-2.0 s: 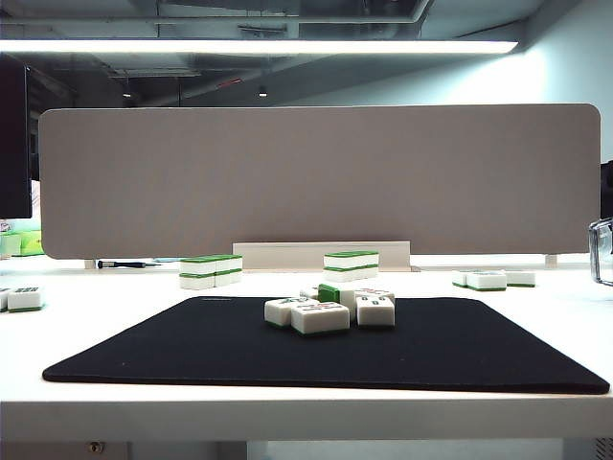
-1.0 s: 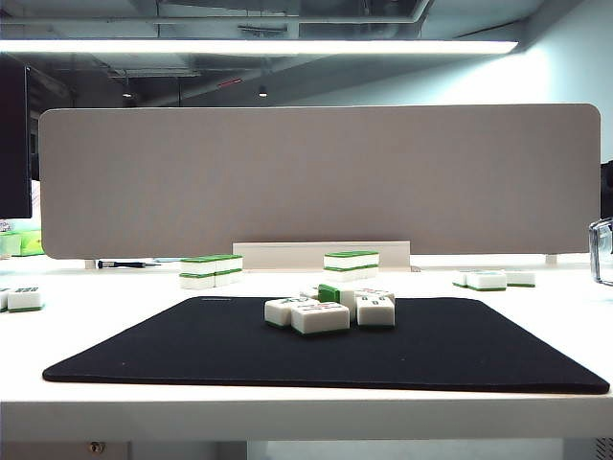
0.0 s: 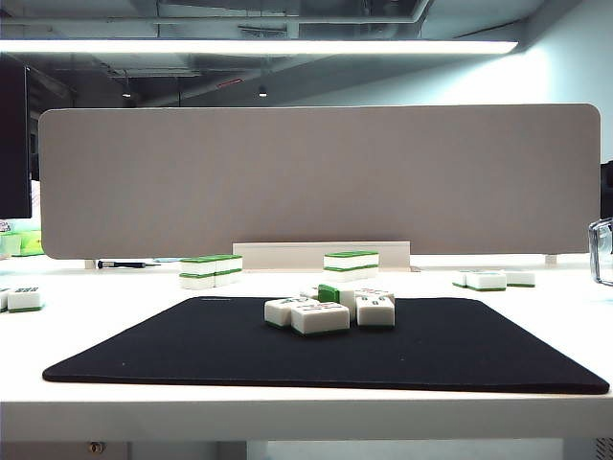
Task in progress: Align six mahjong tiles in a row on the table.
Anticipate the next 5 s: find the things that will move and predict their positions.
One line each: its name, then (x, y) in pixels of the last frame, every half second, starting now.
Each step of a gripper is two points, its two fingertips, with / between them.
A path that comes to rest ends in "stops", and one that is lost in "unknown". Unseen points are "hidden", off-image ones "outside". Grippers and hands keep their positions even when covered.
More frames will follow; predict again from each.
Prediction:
robot's left gripper: outside outside outside outside (6, 48)/(8, 46) (129, 87)/(131, 86) (254, 170)/(256, 169) (314, 231)/(316, 231) (349, 268)/(352, 268) (313, 290)/(316, 291) (330, 231)/(332, 231)

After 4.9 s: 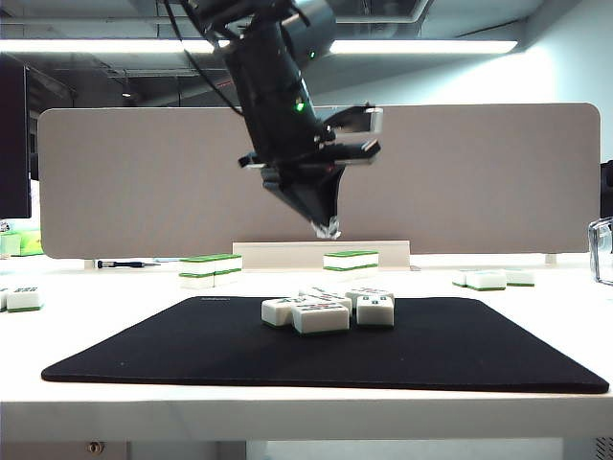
white and green mahjong tile: (287, 312) (287, 312) (287, 312) (287, 312) (277, 301) (213, 285) (208, 293) (209, 301) stops
robot's left gripper: (328, 235)/(331, 236) (313, 233)/(346, 238) (265, 288)/(296, 297) (276, 304)/(303, 313) (270, 304)/(291, 309) (206, 282)/(232, 283) (199, 275)/(224, 275) (187, 301)/(228, 302) (239, 248)/(285, 242) (292, 269)/(337, 263) (297, 295)/(336, 291)

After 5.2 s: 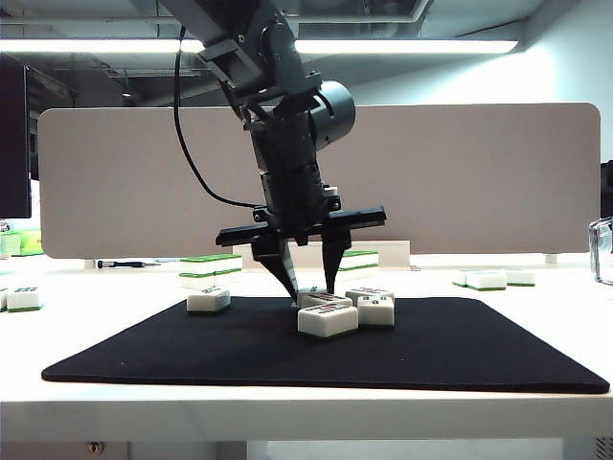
white and green mahjong tile: (314, 299) (290, 295) (256, 297) (255, 303) (254, 303) (249, 302) (240, 301) (231, 301) stops
robot's left gripper: (301, 301)/(328, 299) (271, 291)/(294, 291) (243, 296)/(267, 298) (243, 289)/(273, 290) (293, 290)/(303, 291) (264, 301)/(276, 303) (267, 294)/(279, 295) (256, 291)/(268, 293) (356, 269)/(379, 269) (367, 285)/(388, 312) (377, 312)/(388, 331)

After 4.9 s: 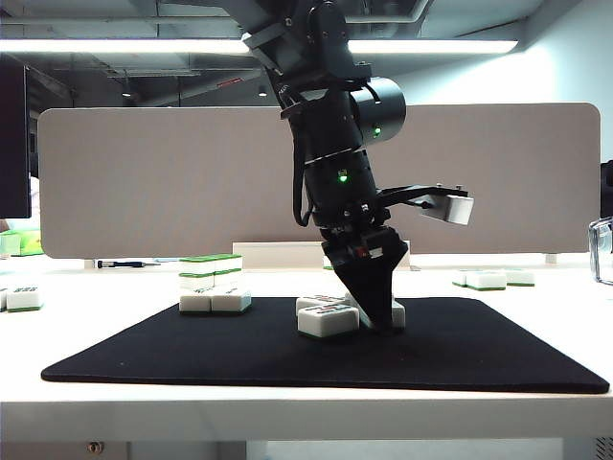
white and green mahjong tile: (381, 313) (381, 313) (381, 313) (377, 300) (306, 267) (266, 293) (268, 298) stops
white and green mahjong tile: (323, 310) (323, 310) (323, 310) (323, 310) (323, 310) (323, 310) (323, 310) (323, 310) (323, 310) (321, 307) (315, 297)
robot's left gripper: (377, 313)/(387, 331) (378, 271)/(394, 288) (379, 306)/(396, 325) (378, 306)/(389, 318) (287, 256)/(293, 263) (275, 294)/(272, 304) (276, 300)/(273, 316) (293, 259)/(297, 272) (319, 272)/(356, 277) (298, 292)/(341, 297) (309, 302)/(334, 307)

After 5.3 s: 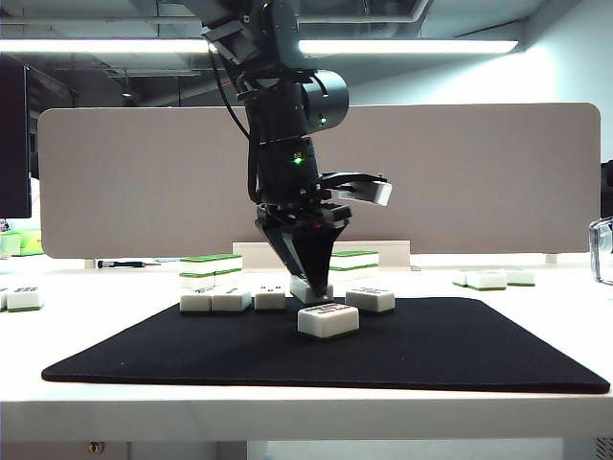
white and green mahjong tile: (199, 301) (198, 301) (193, 302) (193, 302) (192, 302) (185, 302) (182, 302) stops
white and green mahjong tile: (230, 301) (229, 301) (225, 301) (225, 301) (225, 301) (216, 301) (212, 301) stops
white and green mahjong tile: (269, 299) (266, 299) (256, 299) (256, 299) (255, 299) (248, 299) (244, 299) stops
white and green mahjong tile: (311, 291) (300, 295) (289, 299) (289, 297) (289, 297) (279, 297) (274, 297) stops
white and green mahjong tile: (370, 301) (370, 301) (370, 301) (370, 301) (370, 301) (370, 301) (370, 301) (370, 301) (371, 301) (339, 297) (305, 295)
robot's left gripper: (306, 284)/(320, 293) (292, 284)/(301, 295) (282, 287)/(292, 301) (279, 283)/(289, 298) (298, 263)/(309, 278) (302, 280)/(313, 298) (305, 271)/(318, 289) (356, 268)/(398, 274) (355, 298)/(397, 304) (326, 290)/(344, 300) (294, 287)/(304, 299)

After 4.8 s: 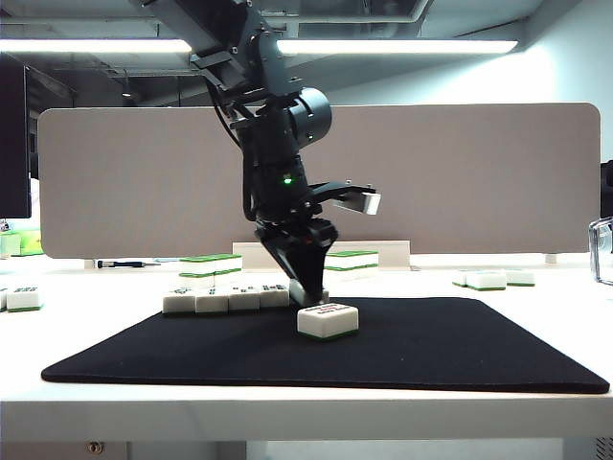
white and green mahjong tile: (328, 321) (328, 321) (328, 321) (341, 312) (383, 283) (365, 294) (367, 297) (367, 297) (367, 297) (366, 295) (365, 291)
robot's left gripper: (301, 289)/(313, 300) (285, 290)/(299, 309) (285, 236)/(310, 239) (311, 315)/(347, 319) (368, 273)/(390, 272) (354, 292)/(377, 291) (352, 268)/(389, 266) (331, 261)/(359, 279) (357, 268)/(377, 287) (366, 283)/(379, 295) (365, 284)/(381, 295)

